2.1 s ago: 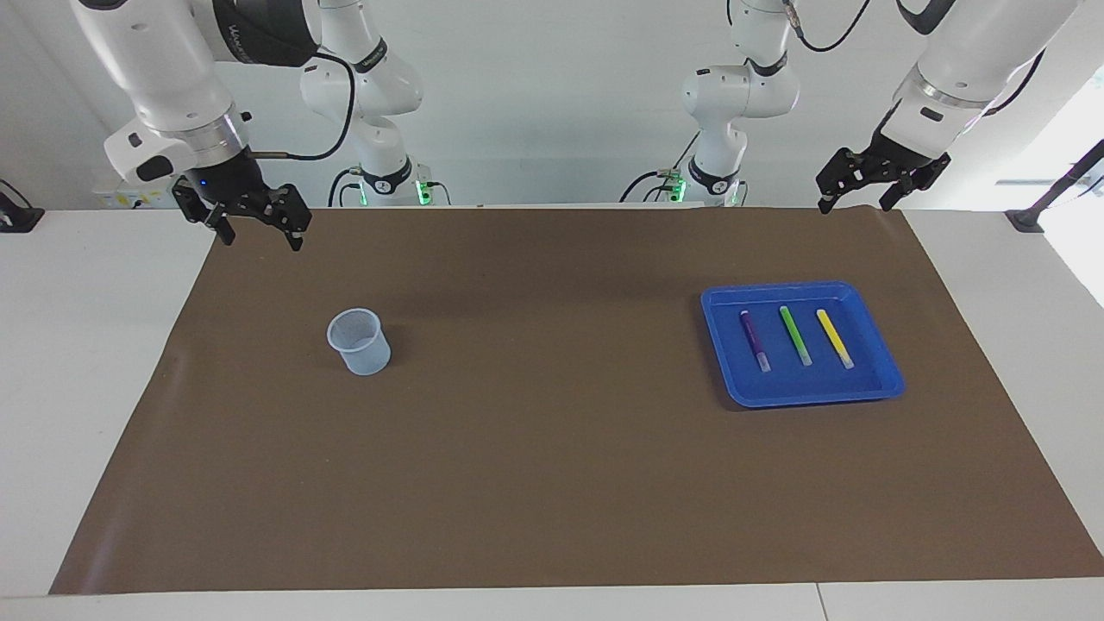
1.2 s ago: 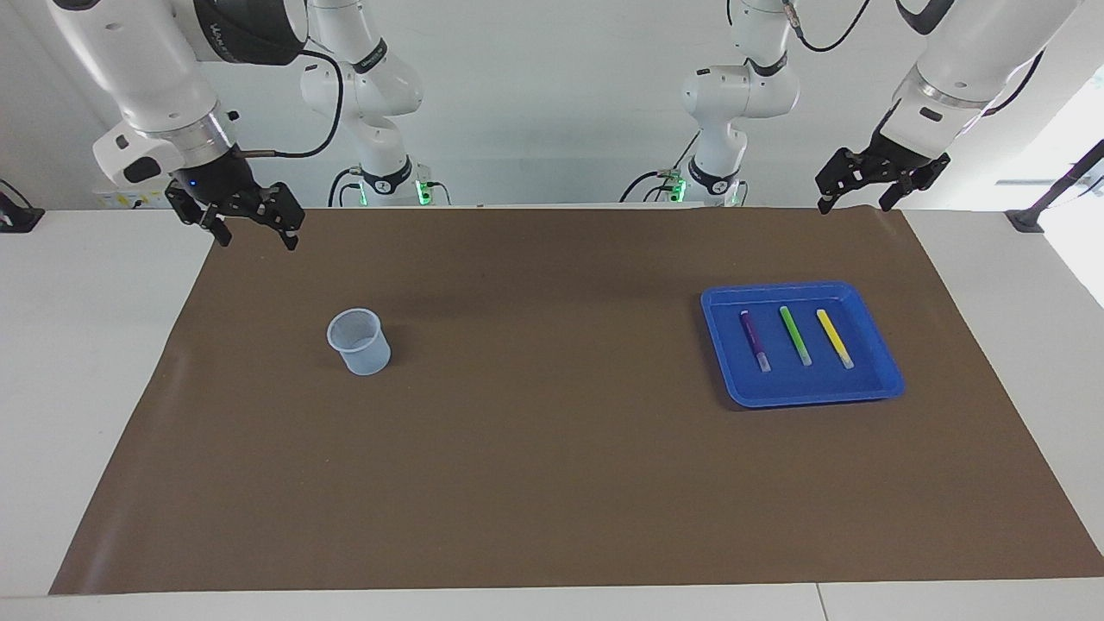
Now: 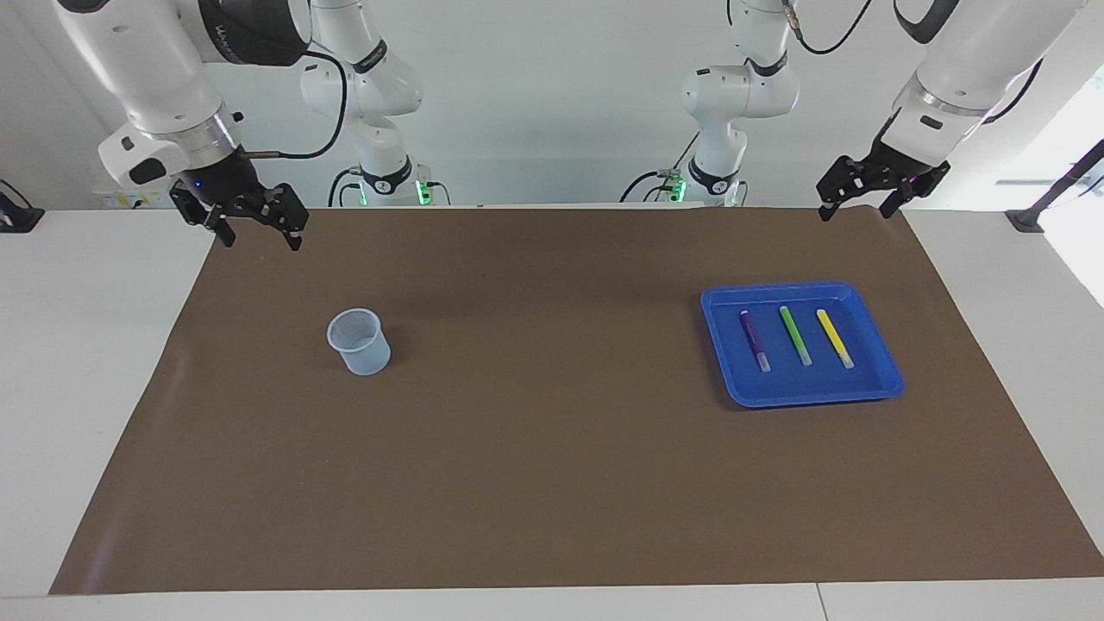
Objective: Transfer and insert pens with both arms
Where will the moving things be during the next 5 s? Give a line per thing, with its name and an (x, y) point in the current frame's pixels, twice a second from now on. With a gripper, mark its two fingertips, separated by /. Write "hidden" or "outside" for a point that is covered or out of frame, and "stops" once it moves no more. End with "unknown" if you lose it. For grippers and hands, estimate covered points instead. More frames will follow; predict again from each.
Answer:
yellow pen: (835, 338) (835, 338) (835, 338) (835, 338) (835, 338) (835, 338) (836, 338) (838, 338) (842, 335) (843, 322) (772, 296)
robot's left gripper: (828, 216)/(884, 213) (841, 270)/(893, 267) (855, 338)/(902, 337) (837, 348)/(877, 347) (829, 342)/(863, 341) (827, 341)/(857, 340) (826, 340)/(850, 339) (835, 341)/(843, 341) (839, 341)/(847, 341) (849, 326)/(856, 324) (766, 304)/(772, 300)

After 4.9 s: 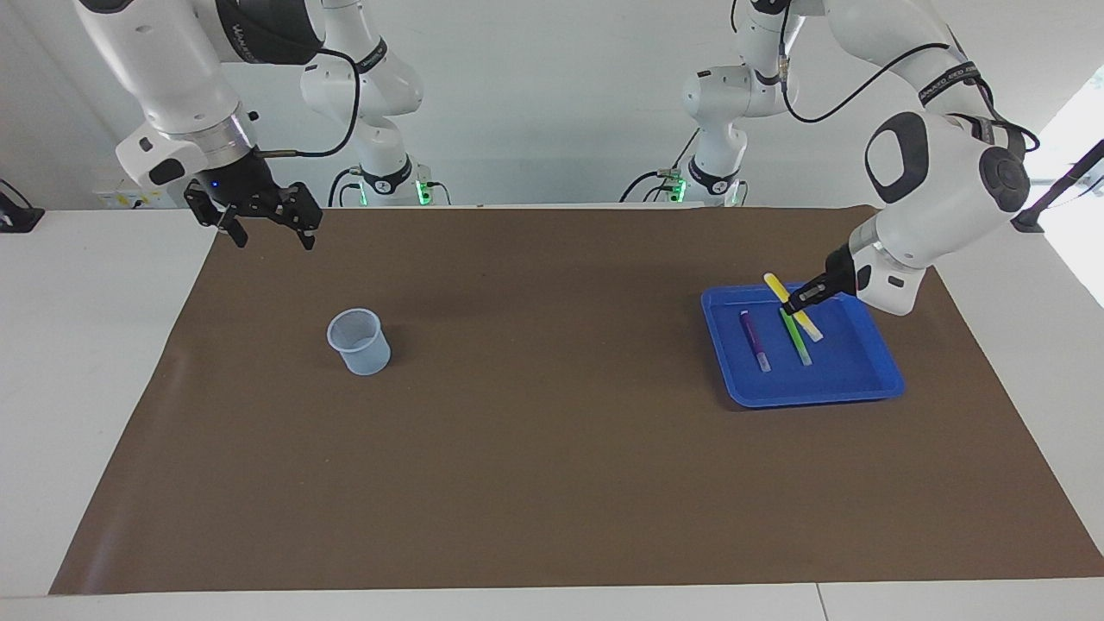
yellow pen: (794, 307) (692, 254) (603, 220) (547, 217) (541, 215) stops
robot's left gripper: (789, 310)/(796, 307) (688, 259)/(692, 253) (599, 225)/(602, 218) (546, 225)/(546, 217) (541, 221)/(541, 213) (535, 217)/(534, 209) (535, 219)/(535, 211) (535, 219)/(535, 211) (536, 221)/(535, 213) (538, 225)/(538, 217) (533, 227)/(531, 207)
robot's right gripper: (247, 241)/(309, 243) (269, 243)/(326, 247) (347, 233)/(381, 251) (422, 212)/(438, 242) (472, 197)/(484, 232) (500, 190)/(513, 225) (510, 192)/(524, 226) (515, 190)/(530, 223) (518, 199)/(529, 222) (522, 206)/(525, 213) (522, 207)/(525, 214)

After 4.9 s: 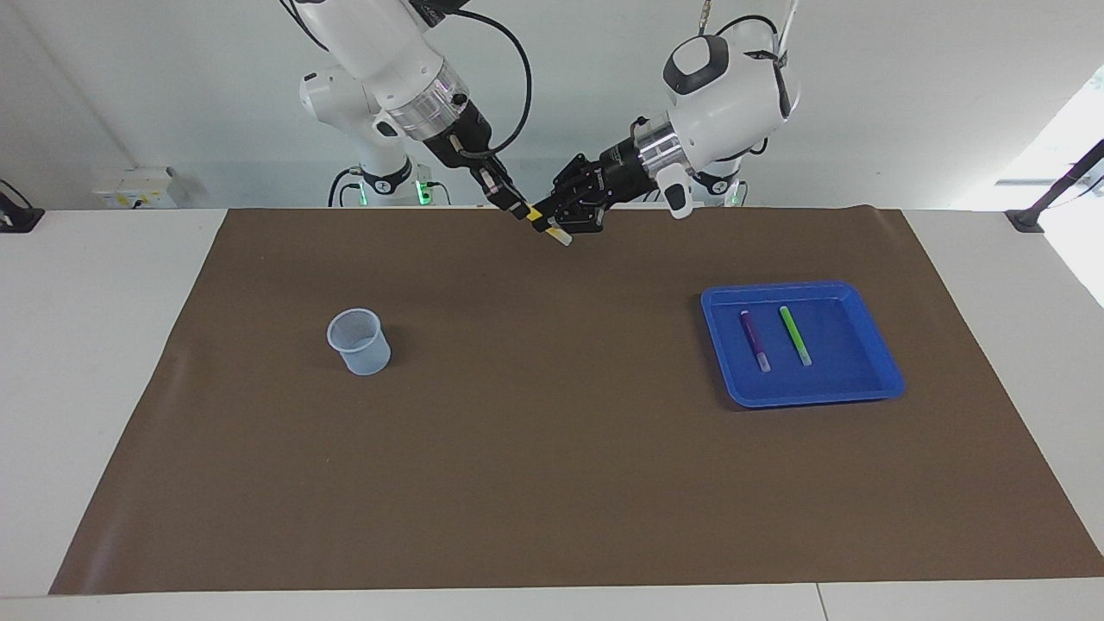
yellow pen: (540, 219) (528, 227) (443, 261) (346, 269) (331, 288) (326, 303) (329, 317) (333, 328) (337, 337) stops
robot's left gripper: (536, 226)/(535, 214) (537, 233)/(533, 191) (539, 234)/(535, 192) (580, 254)/(580, 214) (658, 281)/(667, 247) (744, 296)/(773, 275) (786, 331)/(830, 321) (790, 360)/(837, 357) (790, 361)/(833, 359) (796, 357)/(835, 356) (792, 354)/(826, 354)
robot's right gripper: (522, 207)/(525, 213) (510, 215)/(513, 221) (426, 251)/(432, 257) (331, 262)/(340, 266) (313, 278)/(322, 280) (314, 295)/(323, 297) (316, 308)/(325, 310) (321, 319)/(330, 321) (325, 328)/(334, 329) (326, 329)/(335, 330) (314, 325)/(345, 331)

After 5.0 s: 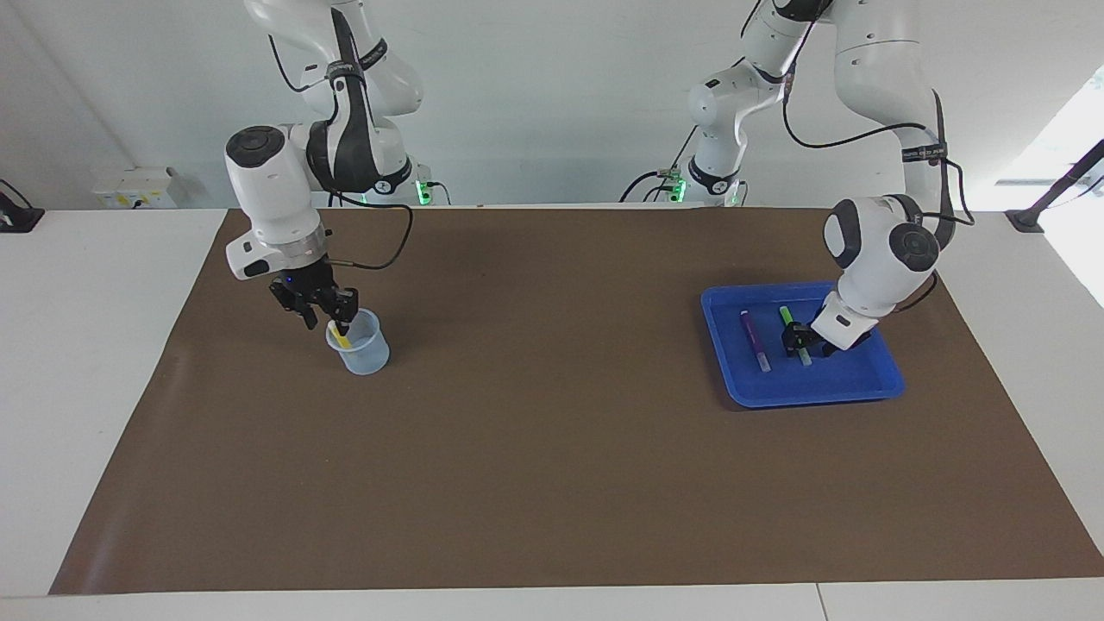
green pen: (795, 335) (795, 335) (799, 335) (802, 333) (801, 324) (752, 307) (686, 277) (626, 245) (574, 209) (555, 206) (542, 205)
robot's left gripper: (792, 354)/(826, 354) (794, 351)/(823, 351) (802, 352)/(811, 352) (804, 351)/(812, 351) (814, 342)/(822, 341) (762, 325)/(767, 322) (686, 300)/(690, 294) (640, 263)/(641, 256) (591, 230)/(592, 221) (559, 225)/(560, 217) (555, 226)/(556, 218)
robot's right gripper: (316, 325)/(344, 331) (301, 323)/(348, 332) (278, 299)/(331, 309) (250, 257)/(312, 262) (250, 233)/(313, 235) (250, 234)/(314, 235) (248, 234)/(312, 235) (274, 235)/(336, 231) (399, 222)/(452, 208) (465, 207)/(518, 188) (487, 203)/(540, 184)

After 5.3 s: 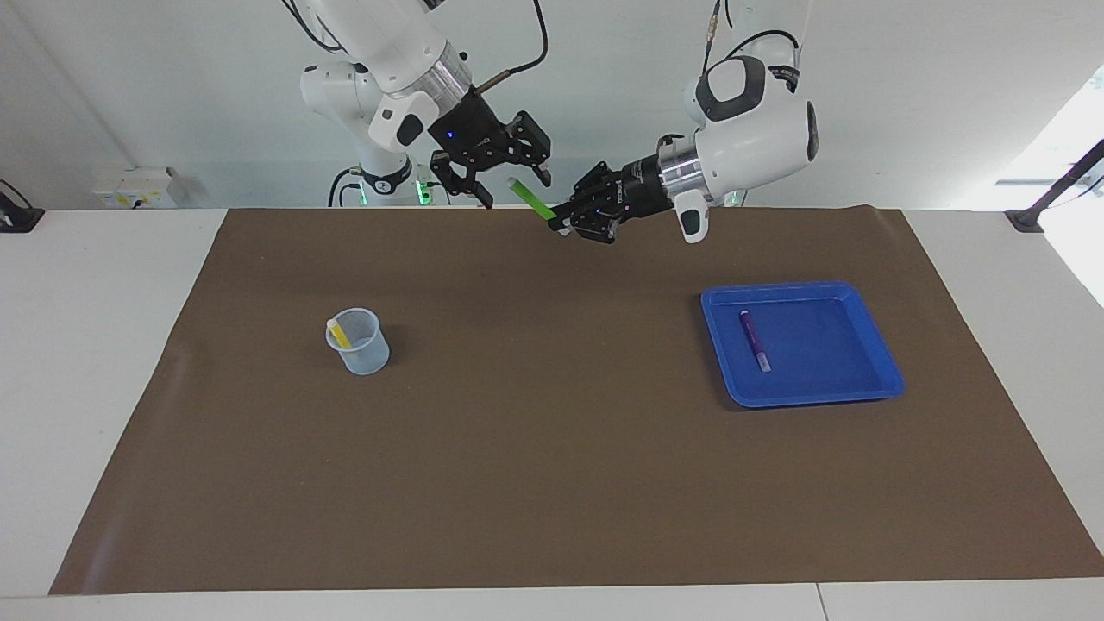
green pen: (538, 205) (538, 207) (535, 209) (520, 222) (459, 255) (363, 285) (346, 306) (353, 313) (360, 321) (366, 326) (369, 329)
robot's left gripper: (552, 225)/(552, 217) (552, 227)/(552, 219) (550, 228)/(550, 219) (555, 242)/(553, 204) (606, 267)/(605, 223) (684, 293)/(691, 254) (735, 297)/(764, 273) (755, 344)/(801, 338) (752, 369)/(800, 373) (748, 368)/(793, 372) (746, 357)/(789, 356)
robot's right gripper: (494, 203)/(547, 183) (509, 205)/(540, 193) (522, 201)/(533, 197) (507, 212)/(519, 208) (445, 244)/(457, 243) (347, 273)/(358, 272) (333, 293)/(344, 292) (343, 305)/(354, 304) (350, 310)/(360, 310) stops

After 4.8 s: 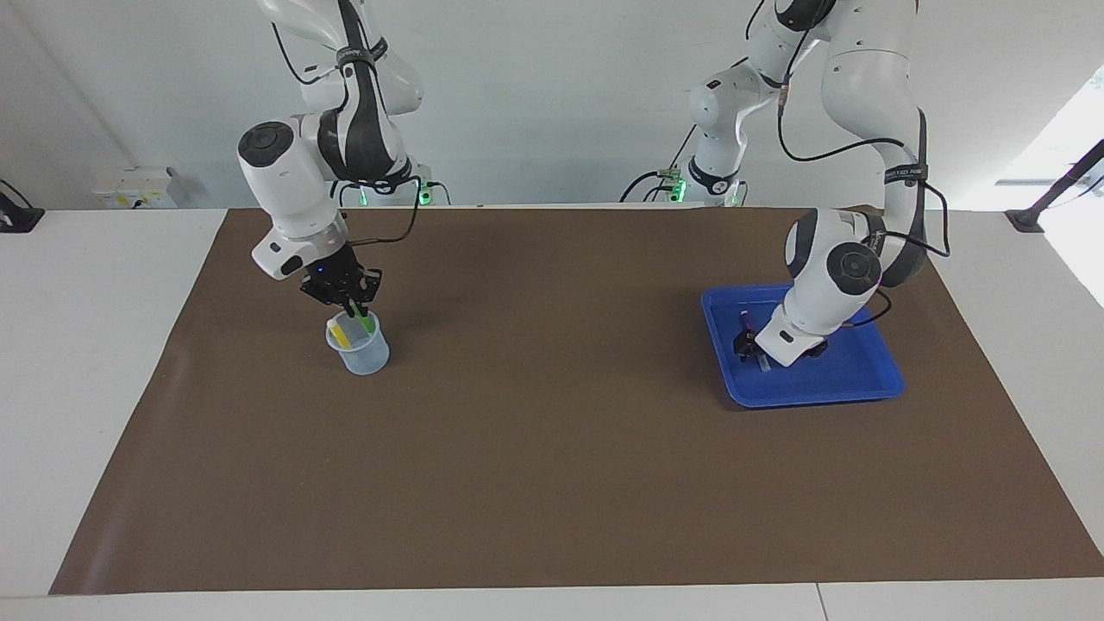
purple pen: (754, 340) (754, 340) (754, 340) (756, 340) (753, 335) (745, 325) (737, 316) (677, 284) (614, 257) (550, 254) (531, 254)
robot's left gripper: (746, 360)/(790, 361) (747, 355)/(784, 354) (745, 356)/(774, 355) (755, 356)/(763, 355) (763, 356)/(771, 356) (765, 350)/(772, 349) (748, 334)/(754, 331) (694, 306)/(697, 299) (627, 272)/(629, 263) (559, 270)/(559, 261) (540, 268)/(539, 259)
robot's right gripper: (355, 313)/(365, 312) (346, 313)/(374, 310) (328, 311)/(379, 307) (285, 292)/(342, 289) (218, 245)/(282, 246) (214, 228)/(278, 230) (224, 228)/(288, 230) (240, 228)/(304, 231) (290, 234)/(349, 229) (404, 226)/(460, 217) (458, 227)/(514, 217)

